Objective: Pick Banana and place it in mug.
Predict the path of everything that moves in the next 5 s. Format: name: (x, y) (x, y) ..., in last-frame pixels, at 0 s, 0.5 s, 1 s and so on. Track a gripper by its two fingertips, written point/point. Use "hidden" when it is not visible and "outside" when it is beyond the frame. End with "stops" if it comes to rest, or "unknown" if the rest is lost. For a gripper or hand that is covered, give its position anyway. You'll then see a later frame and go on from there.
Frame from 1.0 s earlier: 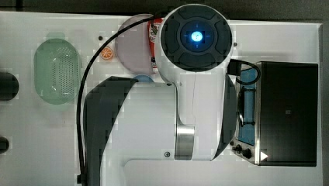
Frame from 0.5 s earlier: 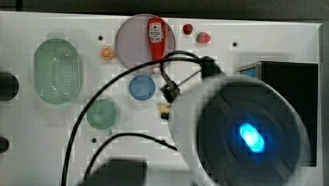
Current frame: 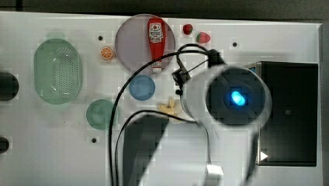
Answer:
peeled toy banana: (171, 109) (171, 109) (171, 109) (171, 109) hidden hidden (184, 109) hidden hidden (94, 114) (103, 113)
gripper: (201, 112)/(183, 84) (186, 125)/(171, 104) (182, 117)/(169, 99) (179, 123)/(167, 106) (173, 115)/(168, 108) (177, 118)/(171, 110) (188, 114)/(181, 105) (161, 115)/(153, 104) (105, 120)/(98, 111) (85, 126)/(80, 118) (99, 124)/(94, 115)

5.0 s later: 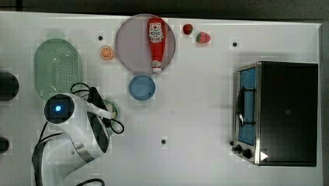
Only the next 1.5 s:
gripper: (98, 123)/(93, 113) (101, 124)/(92, 104) (106, 121)/(97, 98) (127, 114)/(112, 86)

